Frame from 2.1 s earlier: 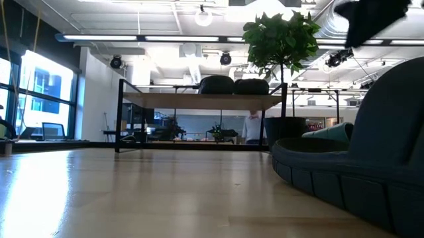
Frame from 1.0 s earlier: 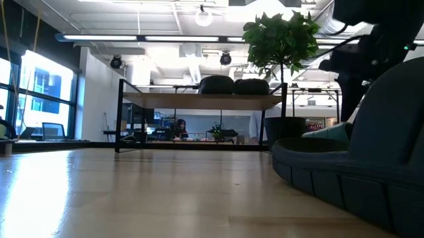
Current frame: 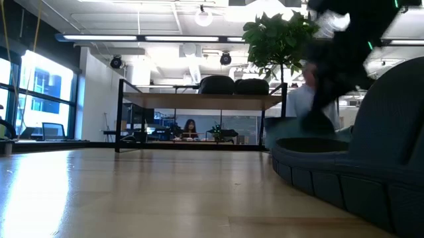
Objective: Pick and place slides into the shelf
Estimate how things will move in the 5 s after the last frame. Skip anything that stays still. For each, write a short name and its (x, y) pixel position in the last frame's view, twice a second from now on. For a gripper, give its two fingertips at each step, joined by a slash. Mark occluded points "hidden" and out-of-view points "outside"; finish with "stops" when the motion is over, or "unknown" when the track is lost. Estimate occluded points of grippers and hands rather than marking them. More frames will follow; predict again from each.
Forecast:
teal slide sandal: (307, 131) (246, 15) (233, 95) (223, 129) (217, 132) (214, 135) (216, 139) stops
right gripper: (310, 116)/(317, 118) outside (224, 116)/(231, 116) (222, 118)/(228, 118) (220, 120)/(225, 120) (218, 121)/(222, 121) (216, 122)/(220, 121) (215, 121)/(218, 121) (215, 116)/(218, 115) (221, 103)/(224, 103) outside

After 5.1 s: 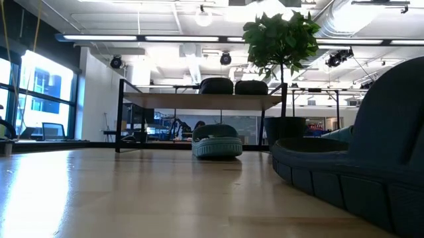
right gripper: outside (346, 5)/(352, 6) (248, 94)/(254, 95) (208, 140)/(212, 142) (208, 144)/(213, 146) (208, 145)/(212, 147) (190, 120)/(195, 122) outside outside (379, 46)/(386, 47) (381, 96)/(392, 96)

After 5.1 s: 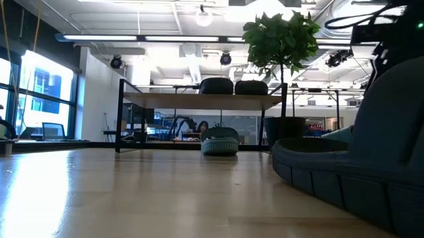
teal slide sandal: (352, 140) (352, 140) (351, 140) (343, 136) (338, 87) (334, 51) (319, 81) (304, 112) (291, 118) (279, 121) (270, 124)
right gripper: (381, 109)/(394, 109) (367, 121)/(384, 121) (349, 136)/(362, 136) (340, 131)/(348, 131) (329, 70)/(338, 69) (316, 27)/(325, 25) (297, 63)/(306, 62) (278, 100)/(286, 100) (274, 108)/(281, 108) (272, 112)/(279, 112) (270, 116)/(277, 116)

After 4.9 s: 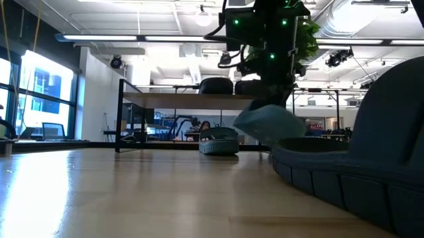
teal slide sandal: (270, 124) (272, 125) (268, 131) (266, 134) (266, 134) (266, 134) (266, 134) (263, 136) (258, 141) stops
right gripper: (270, 115)/(277, 115) (269, 117)/(278, 117) (270, 119)/(278, 119) (271, 109)/(278, 108) (272, 81)/(279, 80) (315, 70)/(320, 70) (309, 126)/(315, 127) (287, 144)/(294, 145) (275, 144)/(282, 145) (272, 143)/(278, 145) (270, 143)/(275, 144)
left gripper: outside outside outside outside outside (154, 22)/(158, 22) (156, 30)/(161, 30) (154, 32)/(159, 32) (150, 34)/(155, 34) stops

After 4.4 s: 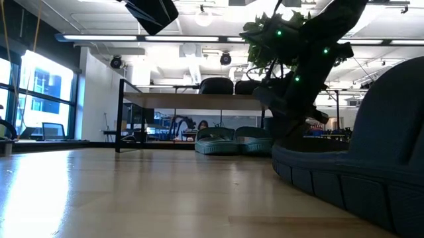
right gripper: (273, 143)/(279, 145) (270, 143)/(276, 144) (268, 143)/(273, 144) (272, 130)/(278, 132) (277, 118)/(283, 120) (275, 130)/(280, 132) (271, 142)/(276, 144) (267, 143)/(272, 145) (266, 145)/(271, 146) (271, 145)/(276, 147) (272, 145)/(277, 146)

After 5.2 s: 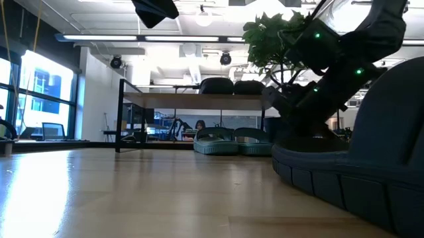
dark navy slide sandal: (371, 155) (371, 155) (371, 155) (371, 155) (371, 155) (371, 155) (371, 155) (371, 155) (371, 155) (367, 156) (353, 106)
right gripper: (273, 144)/(278, 145) (294, 81)/(298, 82) (319, 30)/(322, 32) (356, 29)/(359, 31) (372, 29)/(375, 32) (378, 39)/(382, 41) (381, 43)/(385, 45) (383, 46)/(386, 48) stops
left gripper: (147, 28)/(152, 28) outside outside outside outside (346, 50)/(342, 55) (375, 40)/(366, 46) (399, 61)/(381, 66) (399, 80)/(379, 87) (415, 65)/(397, 72) (421, 56)/(407, 61)

